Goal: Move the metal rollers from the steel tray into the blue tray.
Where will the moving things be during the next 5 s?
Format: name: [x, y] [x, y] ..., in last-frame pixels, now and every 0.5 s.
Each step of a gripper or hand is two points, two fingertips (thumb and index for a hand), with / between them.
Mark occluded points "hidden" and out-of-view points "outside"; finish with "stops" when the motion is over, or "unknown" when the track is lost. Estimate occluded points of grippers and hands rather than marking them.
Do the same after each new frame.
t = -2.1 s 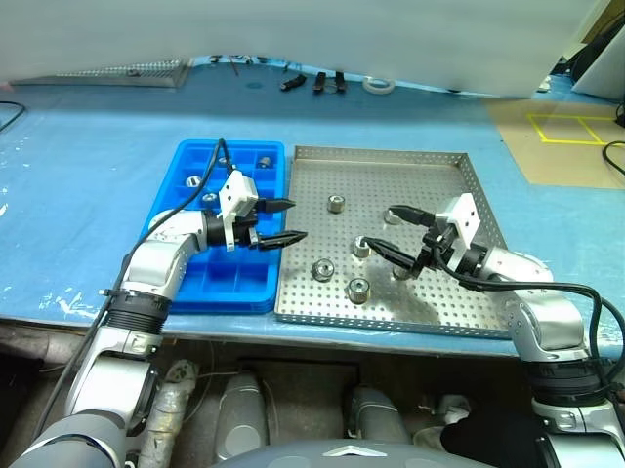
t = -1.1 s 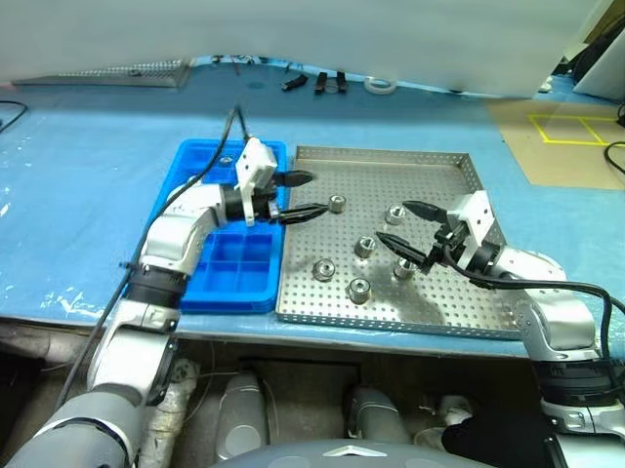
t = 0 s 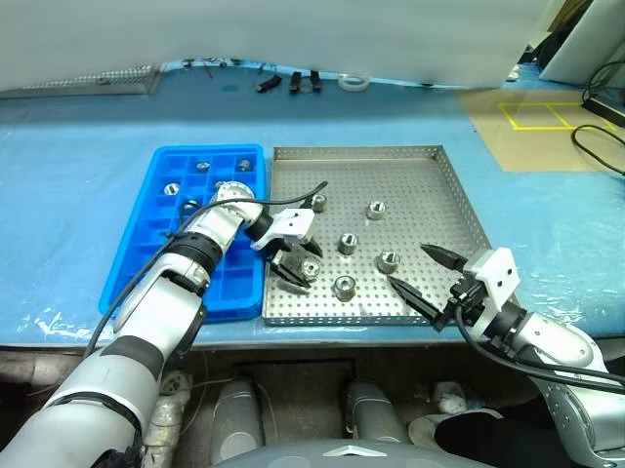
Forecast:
metal roller: [310, 269] [306, 269] [306, 252] [294, 229] [237, 201] [190, 208] [205, 200] hidden hidden [168, 227] [157, 234]
metal roller: [344, 288] [341, 288] [343, 288] [348, 289] [364, 294] [384, 298] [383, 297] [381, 295] [375, 294] [353, 288] [349, 288]
metal roller: [348, 244] [344, 243] [346, 243] [351, 245] [368, 249] [392, 253] [389, 253] [388, 251] [382, 249] [355, 244] [348, 245]
metal roller: [389, 262] [385, 260] [387, 261] [392, 264] [410, 271] [433, 281] [431, 279] [430, 277] [424, 274] [397, 263] [388, 262]
metal roller: [318, 203] [313, 203] [316, 203] [322, 203] [335, 204] hidden hidden hidden [357, 204] [327, 202] [317, 203]
left gripper: [311, 287]/[322, 256] [304, 290]/[318, 259] [310, 267]/[316, 246] [304, 242]/[304, 224] [253, 208]/[240, 192] [206, 210]/[188, 199] [218, 200]/[199, 194] [240, 194]/[213, 182] [286, 200]/[253, 177] [358, 259]/[346, 221] [344, 296]/[356, 258]
right gripper: [387, 276]/[420, 246] [386, 276]/[420, 246] [380, 268]/[412, 236] [361, 255]/[388, 219] [308, 232]/[321, 188] [288, 235]/[294, 187] [295, 239]/[301, 191] [302, 234]/[312, 187] [318, 230]/[334, 186] [362, 254]/[390, 217] [376, 286]/[412, 257]

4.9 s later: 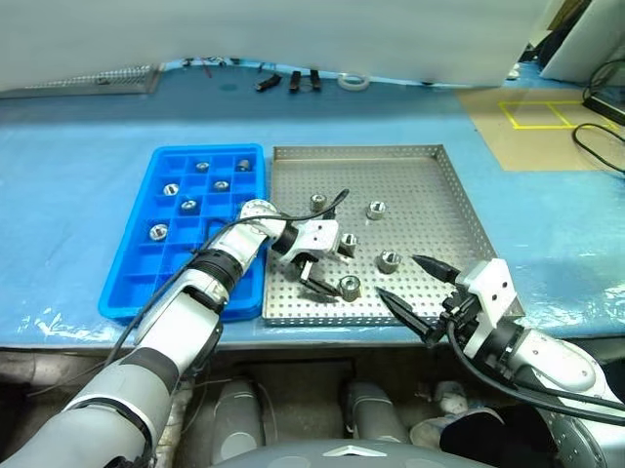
metal roller: [158, 233] [153, 235] [152, 237] [151, 237] [150, 237] [170, 228] [196, 217] [221, 207] [221, 207] hidden [163, 229]
metal roller: [349, 288] [352, 290] [346, 291] [344, 282] [342, 264] [293, 245] [236, 247] [180, 250] [200, 255] hidden [147, 284]
metal roller: [348, 245] hidden [342, 243] [342, 242] [342, 242] hidden hidden [396, 257] [394, 256] [377, 251] [350, 245]
metal roller: [389, 262] [385, 261] [383, 260] [382, 259] [382, 258] [398, 266] [418, 275] [438, 285] [436, 283] [419, 274] [392, 261]
metal roller: [318, 203] [313, 203] [312, 203] [311, 203] [311, 203] hidden hidden hidden hidden [367, 208] hidden
left gripper: [341, 294]/[353, 256] [355, 303]/[365, 265] [346, 312]/[359, 276] [348, 301]/[357, 270] [353, 280]/[355, 259] [306, 255]/[300, 238] [252, 253]/[237, 237] [198, 251]/[174, 237] [240, 232]/[204, 213] [311, 216]/[283, 189] [377, 240]/[358, 205]
right gripper: [375, 287]/[411, 256] [380, 286]/[418, 257] [383, 287]/[421, 258] [381, 286]/[419, 256] [377, 286]/[413, 254] [349, 276]/[372, 237] [320, 267]/[332, 223] [292, 258]/[292, 210] [299, 254]/[303, 206] [329, 248]/[346, 206] [374, 253]/[409, 219]

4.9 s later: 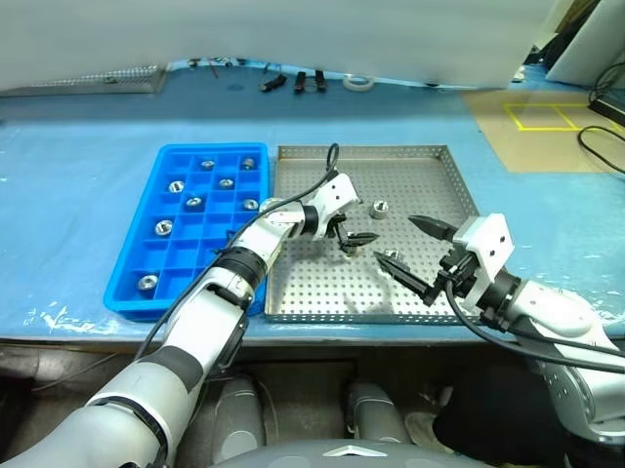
metal roller: [163, 228] [161, 231] [161, 232] [160, 233] hidden [209, 210] [208, 210] [210, 208] hidden [170, 225] [169, 226]
metal roller: [351, 245] [349, 244] [349, 245] [341, 223] [280, 213] [214, 220] [218, 234] [223, 237] hidden hidden hidden
metal roller: [393, 261] [391, 262] [390, 262] [390, 262] [404, 268] [425, 278] [429, 280] [429, 278] [417, 272] [399, 262] [398, 259]
metal roller: [380, 210] [378, 211] [377, 211] [377, 211] hidden hidden hidden hidden [404, 217] [388, 211] [384, 210]
metal roller: hidden hidden [319, 203] hidden [345, 205] hidden hidden hidden [348, 203] [330, 201] [326, 201]
left gripper: [380, 236]/[359, 201] [364, 256]/[351, 223] [364, 255]/[350, 234] [359, 234]/[345, 213] [299, 218]/[280, 202] [233, 221]/[209, 210] [231, 226]/[198, 212] [243, 221]/[207, 204] [304, 200]/[275, 175] [340, 230]/[324, 198] [342, 237]/[328, 204]
right gripper: [373, 252]/[407, 217] [376, 256]/[414, 226] [374, 256]/[411, 226] [360, 245]/[393, 210] [326, 239]/[346, 196] [293, 247]/[300, 201] [291, 251]/[295, 204] [291, 250]/[297, 202] [329, 236]/[349, 194] [360, 252]/[387, 222] [374, 259]/[398, 239]

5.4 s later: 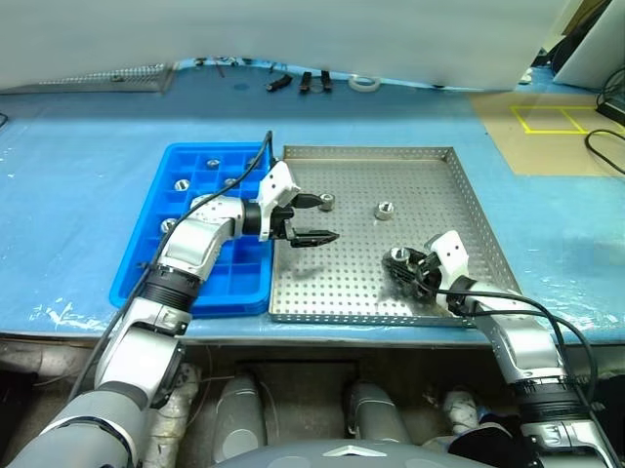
metal roller: [169, 226] hidden [199, 213] [212, 208] [223, 203] [221, 203] [203, 209] [179, 218] [173, 220] [175, 219] [185, 215]
metal roller: hidden [187, 257] [203, 250] [227, 238] [236, 233] [235, 233] hidden hidden hidden hidden hidden
metal roller: [399, 257] [375, 230] [322, 207] [282, 205] [273, 201] [271, 208] hidden hidden hidden hidden hidden
metal roller: [384, 211] hidden hidden [440, 229] [440, 228] [438, 228] [419, 221] [394, 214] [389, 212] [393, 212] [356, 217]
metal roller: [326, 202] [325, 202] hidden hidden hidden hidden [345, 202] [336, 201] [331, 201] [332, 201] [342, 202]
left gripper: [340, 235]/[324, 202] [314, 229]/[294, 199] [258, 233]/[230, 209] [223, 243]/[189, 222] [228, 241]/[193, 222] [239, 237]/[206, 217] [275, 230]/[247, 207] [312, 224]/[288, 197] [317, 227]/[294, 200] [312, 232]/[290, 205] [288, 243]/[263, 217]
right gripper: [383, 260]/[401, 249] [358, 236]/[376, 221] [309, 217]/[319, 197] [272, 217]/[279, 195] [264, 213]/[274, 192] [268, 206]/[282, 180] [316, 180]/[342, 155] [367, 177]/[396, 164] [375, 201]/[397, 195] [376, 211]/[395, 202] [341, 221]/[356, 208]

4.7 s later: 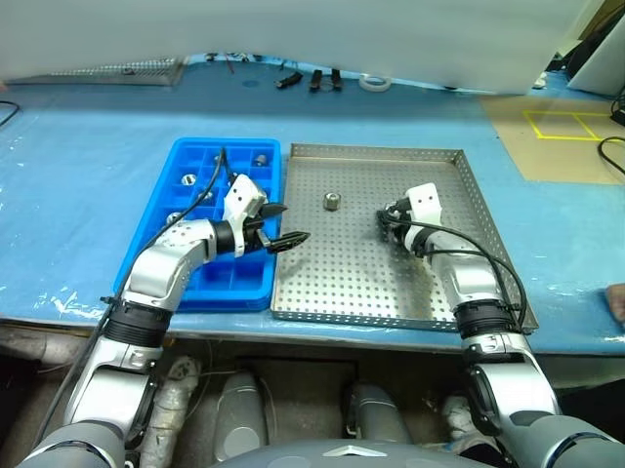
metal roller: [175, 219] [194, 212] [219, 204] [236, 199] [243, 197] hidden hidden [193, 212] hidden [176, 220] [175, 220]
metal roller: hidden hidden [197, 253] [213, 246] [220, 244] hidden hidden hidden hidden hidden hidden
metal roller: hidden hidden [232, 234] [248, 230] [253, 229] [230, 234] hidden hidden hidden hidden hidden
metal roller: hidden hidden [270, 214] hidden hidden [403, 145] hidden hidden [421, 235] stops
metal roller: [394, 212] [324, 222] [264, 238] [269, 255] [270, 259] [251, 263] [240, 266] [233, 266] [225, 270] [220, 273] [219, 274]
metal roller: [332, 201] [351, 203] [374, 206] [392, 210] [398, 212] hidden [351, 202] [348, 202] [336, 201] [330, 201] [330, 201]
left gripper: [311, 234]/[288, 208] [269, 250]/[241, 225] [231, 268]/[200, 244] [235, 264]/[203, 240] [248, 255]/[219, 230] [270, 246]/[245, 219] [281, 245]/[258, 216] [300, 244]/[280, 214] [314, 242]/[296, 211] [318, 246]/[302, 214] [314, 250]/[298, 218]
right gripper: [378, 212]/[395, 203] [309, 230]/[321, 213] [251, 252]/[260, 229] [253, 261]/[262, 228] [263, 257]/[273, 222] [301, 238]/[318, 208] [316, 231]/[337, 203] [358, 226]/[386, 204] [395, 236]/[425, 223] [402, 236]/[428, 225] [403, 233]/[425, 223]
hand on the left: outside outside outside [303, 185]/[292, 183] [302, 200]/[293, 197] [393, 152]/[382, 148] outside outside outside outside outside
hand on the right: [607, 290]/[610, 301] outside outside outside outside [569, 245]/[576, 257] outside outside outside outside outside

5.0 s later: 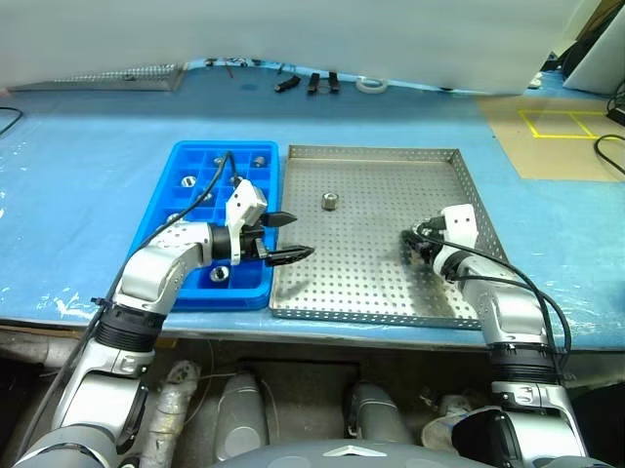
metal roller: [175, 220] [170, 223] [192, 214] [211, 205] [215, 204] [207, 207] [171, 220] [178, 216] [178, 216] hidden hidden
metal roller: hidden hidden [207, 245] [226, 236] [230, 233] [230, 230] hidden hidden hidden hidden hidden
metal roller: [420, 232] [369, 201] [289, 205] [261, 211] [264, 214] [264, 214] hidden hidden hidden hidden [235, 219]
metal roller: [219, 274] [216, 277] [233, 270] [248, 264] [252, 262] [245, 264] [216, 274] [222, 271] stops
metal roller: [330, 201] [327, 202] hidden hidden hidden hidden [327, 200] [333, 200] [333, 199] [319, 197] [300, 196]
left gripper: [314, 250]/[298, 218] [293, 254]/[274, 222] [251, 264]/[225, 237] [238, 260]/[206, 238] [248, 255]/[217, 232] [273, 245]/[248, 219] [320, 232]/[302, 202] [311, 241]/[292, 211] [308, 240]/[288, 211] [292, 245]/[272, 215] [273, 252]/[253, 220]
right gripper: [403, 233]/[425, 223] [352, 207]/[370, 192] [276, 216]/[287, 195] [249, 219]/[263, 197] [255, 205]/[277, 179] [291, 179]/[314, 159] [338, 178]/[363, 167] [318, 193]/[342, 180] [318, 201]/[338, 186] [307, 203]/[321, 187] [287, 206]/[299, 186]

